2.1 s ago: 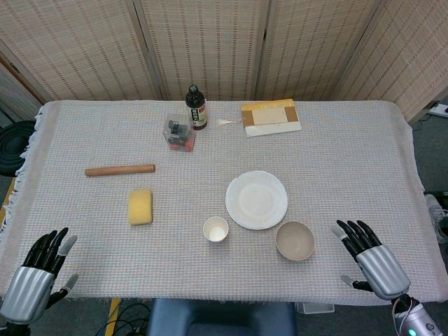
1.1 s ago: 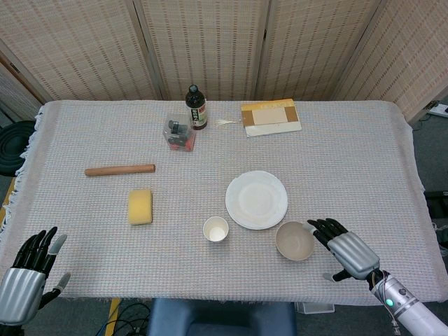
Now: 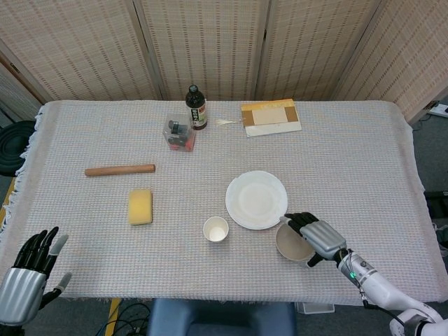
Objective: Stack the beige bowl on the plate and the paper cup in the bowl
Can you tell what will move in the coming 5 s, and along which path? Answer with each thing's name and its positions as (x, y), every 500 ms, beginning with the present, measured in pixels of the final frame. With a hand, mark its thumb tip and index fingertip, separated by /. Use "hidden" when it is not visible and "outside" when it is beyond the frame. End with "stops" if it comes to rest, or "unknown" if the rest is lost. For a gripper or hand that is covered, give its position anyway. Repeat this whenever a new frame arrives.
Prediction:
beige bowl: (295, 241) (295, 241) (295, 240) (293, 235) (287, 216) (275, 199) (263, 195) stops
left robot hand: (70, 273)/(67, 235) (68, 274)/(65, 235) (68, 274)/(65, 235) (68, 274)/(65, 235) (68, 273)/(64, 235) (66, 272)/(61, 233) (61, 271)/(55, 232) (58, 271)/(51, 233) (59, 272)/(53, 234) (60, 273)/(54, 234) (55, 273)/(47, 235)
right robot hand: (300, 264)/(280, 218) (297, 265)/(278, 220) (296, 264)/(277, 220) (295, 259)/(277, 214) (287, 239)/(273, 194) (273, 220)/(262, 177) (260, 213)/(251, 173) (260, 213)/(250, 174) (262, 219)/(250, 176) (252, 234)/(233, 190) (236, 245)/(212, 202)

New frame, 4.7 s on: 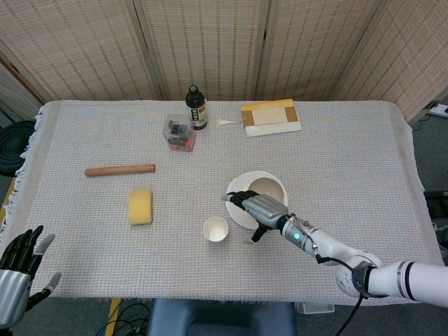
white paper cup: (216, 230) (216, 230) (216, 230) (216, 230) (219, 221) (227, 209) (257, 188) (273, 190) (272, 194) stops
left robot hand: (59, 273)/(54, 234) (53, 274)/(43, 236) (48, 274)/(36, 237) (44, 276)/(31, 238) (44, 276)/(31, 238) (45, 276)/(33, 238) (52, 274)/(42, 236) (55, 274)/(46, 236) (52, 274)/(42, 236) stops
right robot hand: (246, 242)/(222, 197) (230, 246)/(206, 204) (225, 246)/(202, 206) (223, 245)/(205, 217) (225, 236)/(209, 208) (232, 224)/(218, 196) (259, 203)/(249, 172) (276, 204)/(268, 174) (274, 207)/(267, 179) (271, 207)/(264, 179) (273, 208)/(264, 170)

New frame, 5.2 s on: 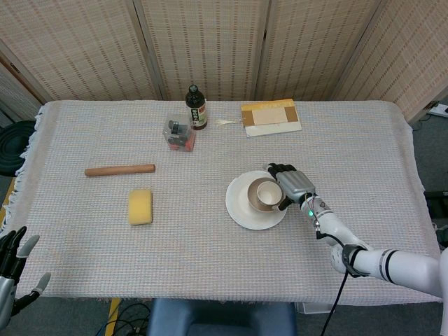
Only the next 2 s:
left robot hand: (49, 273)/(38, 235) (53, 272)/(43, 234) (60, 272)/(55, 234) (66, 271)/(63, 233) (66, 272)/(62, 234)
right robot hand: (273, 208)/(263, 166) (294, 207)/(282, 158) (326, 239)/(316, 187) (344, 252)/(341, 203) (345, 256)/(343, 208)

